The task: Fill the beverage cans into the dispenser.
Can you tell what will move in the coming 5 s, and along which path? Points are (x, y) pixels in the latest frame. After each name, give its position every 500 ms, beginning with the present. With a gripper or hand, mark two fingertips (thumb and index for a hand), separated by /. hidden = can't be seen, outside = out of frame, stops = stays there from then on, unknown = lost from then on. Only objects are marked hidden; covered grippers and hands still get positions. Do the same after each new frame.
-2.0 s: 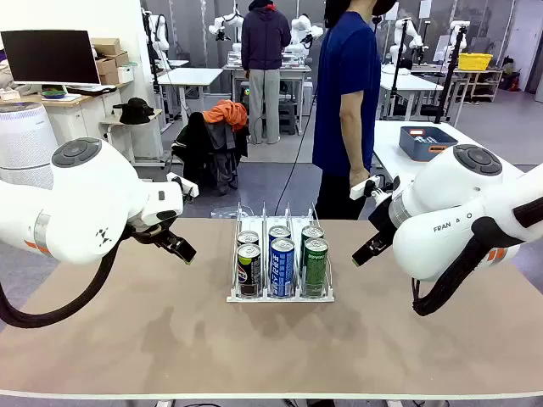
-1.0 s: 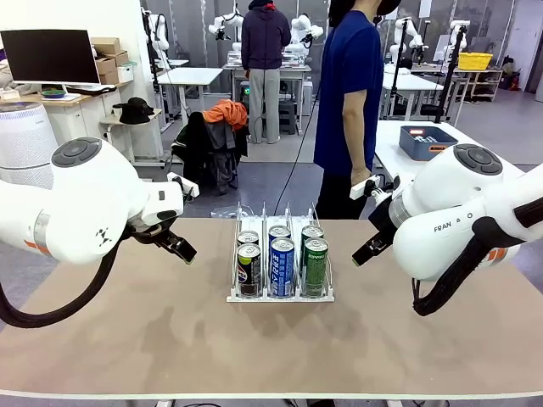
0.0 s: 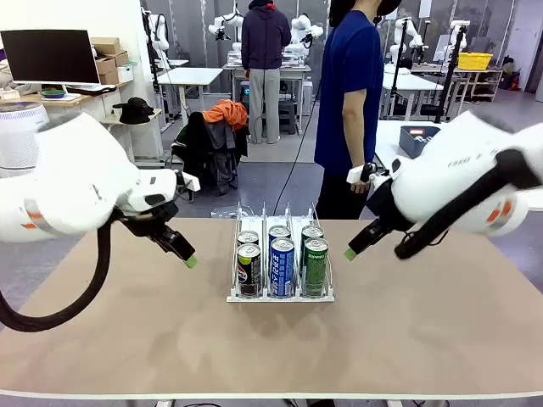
robot's left gripper: (194, 266)/(172, 251) (177, 230)/(166, 223) (162, 226)/(149, 218) (157, 216)/(148, 211) (123, 170)/(122, 169) (114, 149)/(104, 135) (113, 142)/(101, 125) (113, 142)/(101, 125) (113, 142)/(101, 125) (113, 142)/(101, 125) (108, 139)/(99, 120)
robot's right gripper: (371, 243)/(348, 257) (382, 233)/(370, 246) (395, 223)/(387, 237) (401, 202)/(392, 215) (425, 153)/(417, 165) (445, 119)/(434, 135) (450, 110)/(437, 127) (451, 110)/(438, 125) (467, 93)/(452, 103) (474, 87)/(459, 98) (474, 86)/(460, 97)

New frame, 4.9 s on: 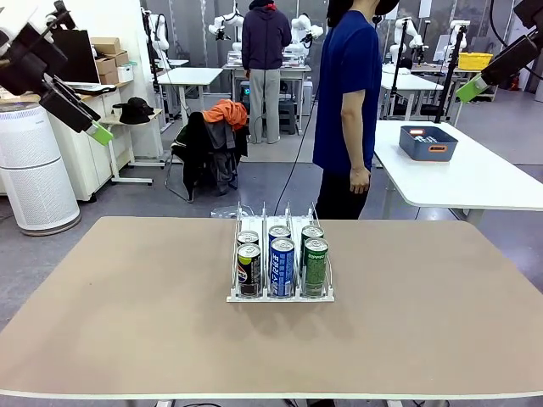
hand on the left: (368, 185)/(362, 192) (368, 185)/(362, 192) (368, 185)/(362, 192) (368, 185)/(362, 192) (368, 185)/(362, 192) (368, 185)/(362, 192) (368, 185)/(362, 192) (368, 185)/(362, 192) (368, 185)/(361, 192) (368, 185)/(361, 192) (389, 160)/(385, 169)
robot's left gripper: (108, 141)/(99, 122) (110, 133)/(102, 114) (114, 123)/(108, 106) (117, 110)/(110, 96) (118, 108)/(110, 93) (119, 109)/(114, 97) (113, 84)/(108, 73) (114, 82)/(109, 70) stops
robot's right gripper: (474, 86)/(460, 97) (474, 86)/(459, 97) (472, 79)/(457, 90) (469, 62)/(453, 74) (466, 61)/(450, 73) (466, 61)/(449, 73) (467, 49)/(450, 58) (467, 40)/(451, 46) stops

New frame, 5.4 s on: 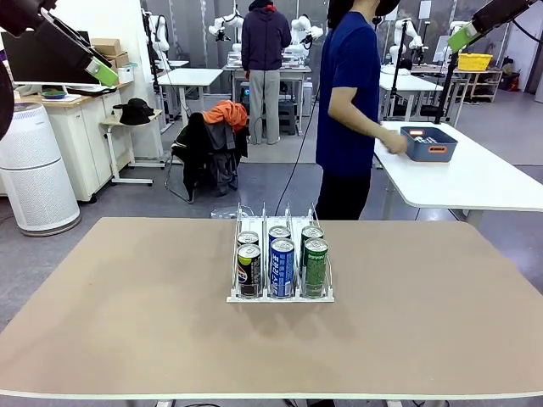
blue Pocari Sweat can: (422, 141) hidden hidden hidden hidden (362, 117) (298, 129) (265, 135) (261, 137) (266, 138) (273, 141)
gray-blue basket with orange trim: (428, 143) (429, 132) (426, 117) (418, 104) (402, 109) (368, 120) (306, 132) (271, 139) (267, 141) (271, 144) (277, 148)
green beverage can: (431, 142) hidden hidden hidden hidden hidden hidden hidden hidden hidden (275, 150)
hand on the left: (406, 141)/(403, 151) (427, 130)/(425, 140) (436, 115)/(433, 126) (422, 100)/(417, 113) (392, 104)/(388, 118) (341, 114)/(338, 127) (262, 119)/(259, 136) (225, 123)/(219, 136) (220, 126)/(214, 138) (225, 127)/(219, 140) (232, 129)/(225, 142)
hand on the right: outside outside (404, 102)/(410, 102) (395, 88)/(403, 88) (394, 92)/(402, 92) (377, 103)/(387, 103) (337, 114)/(352, 117) (311, 121)/(325, 126) (307, 124)/(321, 128) (313, 128)/(326, 134) (318, 132)/(333, 142)

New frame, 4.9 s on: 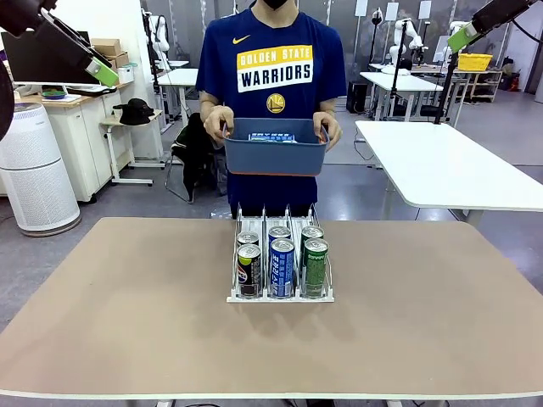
blue Pocari Sweat can: (271, 140) (275, 141) (273, 134) (249, 108) (224, 81) (191, 81) (163, 106) (162, 110) (163, 114) (165, 116) (168, 119)
gray-blue basket with orange trim: (276, 147) (280, 147) (277, 138) (278, 139) (279, 140) (275, 137) (263, 131) (259, 130) (266, 131) (269, 132) (277, 138)
green beverage can: (274, 148) (278, 153) hidden hidden hidden (278, 141) hidden hidden hidden (267, 130) (272, 134)
hand on the left: (231, 128)/(224, 141) (239, 125)/(232, 136) (249, 109)/(245, 116) (236, 101)/(231, 102) (223, 93)/(216, 88) (205, 97)/(186, 95) (188, 111)/(152, 118) (186, 114)/(151, 120) (188, 117)/(154, 128) (190, 119)/(158, 130) (193, 121)/(162, 133)
hand on the right: (318, 133)/(330, 139) (318, 125)/(338, 142) (316, 114)/(331, 131) (316, 115)/(331, 132) (316, 116)/(332, 132) (312, 115)/(327, 130) (302, 111)/(317, 125) (298, 108)/(313, 124) (306, 107)/(322, 124) (311, 111)/(326, 127) (316, 115)/(332, 131)
robot's left gripper: (114, 82)/(110, 69) (114, 82)/(110, 69) (114, 82)/(110, 69) (114, 82)/(110, 69) (114, 82)/(110, 69) (114, 82)/(110, 69) (114, 82)/(110, 69) (114, 82)/(110, 69) (114, 82)/(110, 69) (112, 83)/(109, 69) (106, 84)/(100, 62)

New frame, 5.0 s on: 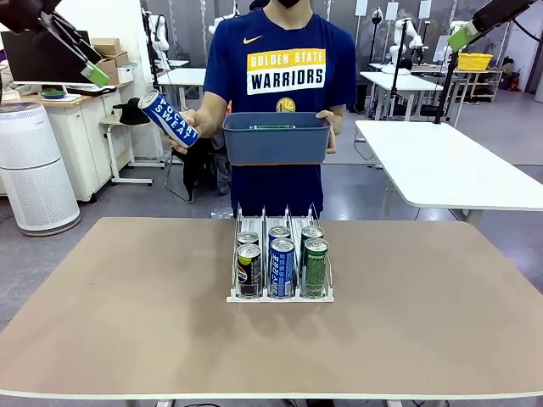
blue Pocari Sweat can: (168, 119) (165, 119) (163, 119) (160, 119) (158, 120) (156, 120) (154, 121) stops
hand on the left: (193, 121)/(162, 133) (189, 121)/(159, 134) (185, 121)/(157, 134) (182, 121)/(155, 134) (180, 121)/(154, 135) (177, 120)/(152, 136) (175, 121)/(151, 136) (172, 121)/(149, 137) (171, 123)/(148, 137) stops
robot's left gripper: (106, 84)/(100, 62) (128, 101)/(121, 79) (142, 112)/(137, 91) (142, 113)/(137, 92) (127, 104)/(122, 83) (135, 117)/(131, 99) (142, 118)/(137, 101) (148, 122)/(144, 105) (148, 122)/(144, 105) (150, 119)/(149, 114) (149, 119)/(148, 115)

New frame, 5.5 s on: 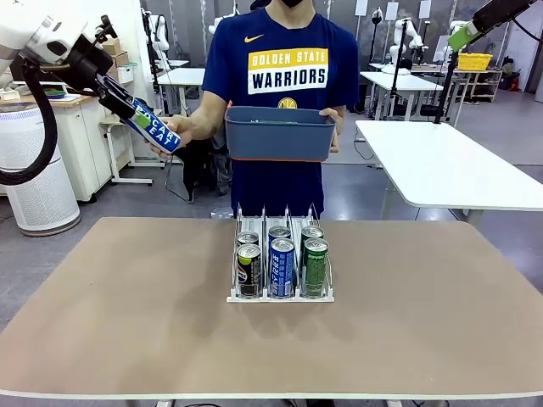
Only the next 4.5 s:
blue Pocari Sweat can: (152, 125) (150, 126) (149, 126) (150, 128) (150, 129) (150, 129) (154, 134) (164, 145) (175, 157) (181, 164)
gray-blue basket with orange trim: (279, 133) (278, 133) (278, 133) (276, 132) (270, 131) (264, 131) (269, 132) (275, 132) (281, 132) (285, 131)
green beverage can: (274, 130) (273, 130) (272, 130) (270, 129) (265, 129) (259, 129) (264, 130) (270, 129) (276, 129) (280, 129)
hand on the left: (168, 125)/(147, 141) (166, 126)/(145, 142) (166, 126)/(144, 142) (164, 125)/(143, 143) (161, 122)/(137, 143) (161, 121)/(132, 145) (172, 124)/(147, 150) (196, 120)/(181, 149) (219, 117)/(215, 148) (233, 114)/(235, 148)
hand on the right: (320, 113)/(336, 129) (318, 112)/(335, 128) (318, 112)/(334, 128) (316, 111)/(331, 128) (309, 111)/(325, 127) (304, 110)/(320, 125) (307, 109)/(323, 125) (314, 109)/(330, 125) (321, 109)/(336, 125) (325, 109)/(340, 125)
robot's left gripper: (148, 125)/(145, 115) (147, 126)/(144, 117) (147, 126)/(144, 117) (147, 127)/(144, 117) (147, 128)/(144, 118) (147, 128)/(144, 118) (147, 128)/(144, 118) (150, 128)/(147, 118) (171, 143)/(161, 134) (182, 158)/(173, 149)

